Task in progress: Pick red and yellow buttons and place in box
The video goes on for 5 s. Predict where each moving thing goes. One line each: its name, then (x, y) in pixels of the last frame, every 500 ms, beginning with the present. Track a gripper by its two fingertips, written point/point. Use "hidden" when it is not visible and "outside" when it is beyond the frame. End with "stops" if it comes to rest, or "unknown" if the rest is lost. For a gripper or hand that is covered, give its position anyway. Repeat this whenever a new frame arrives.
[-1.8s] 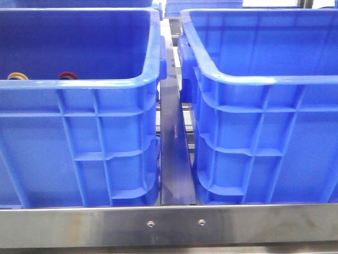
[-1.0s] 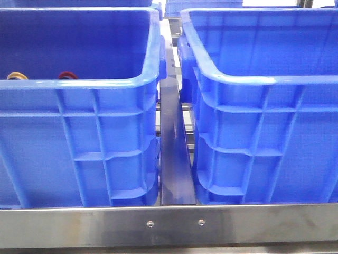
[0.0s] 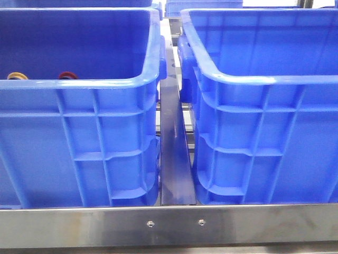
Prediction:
red push button: (68, 81) (68, 81) (68, 81) (68, 81) hidden (60, 56) hidden hidden hidden hidden hidden
robot's left gripper: outside outside outside (35, 65)/(69, 65) (48, 94)/(79, 94) (57, 95)/(71, 95) (31, 41)/(48, 40) outside outside outside outside

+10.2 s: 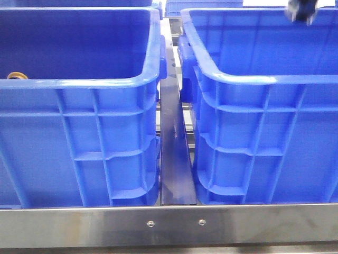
red push button: (302, 7) hidden hidden hidden hidden (284, 78) stops
robot's right gripper: outside (286, 43)/(307, 46) (276, 62)/(295, 64) (263, 65)/(296, 69) (292, 9)/(333, 15) outside outside outside outside outside outside

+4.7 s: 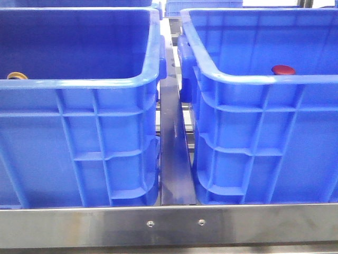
yellow push button: (17, 81) (17, 81) (17, 81) (17, 81) (4, 48) (11, 11) (52, 7) hidden hidden hidden hidden
robot's left gripper: outside outside/(7, 75) outside/(22, 93) (0, 96)/(16, 97) outside outside outside outside stops

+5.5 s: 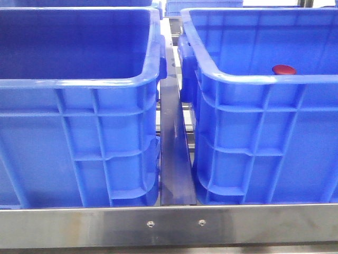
robot's right gripper: outside outside outside outside outside outside outside outside outside (337, 54)/outside outside

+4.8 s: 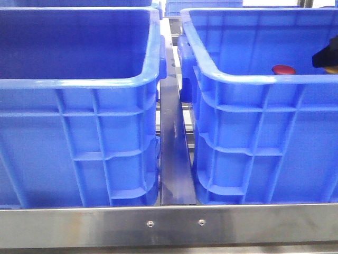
robot's right gripper: (337, 50)/outside outside outside outside outside outside stops

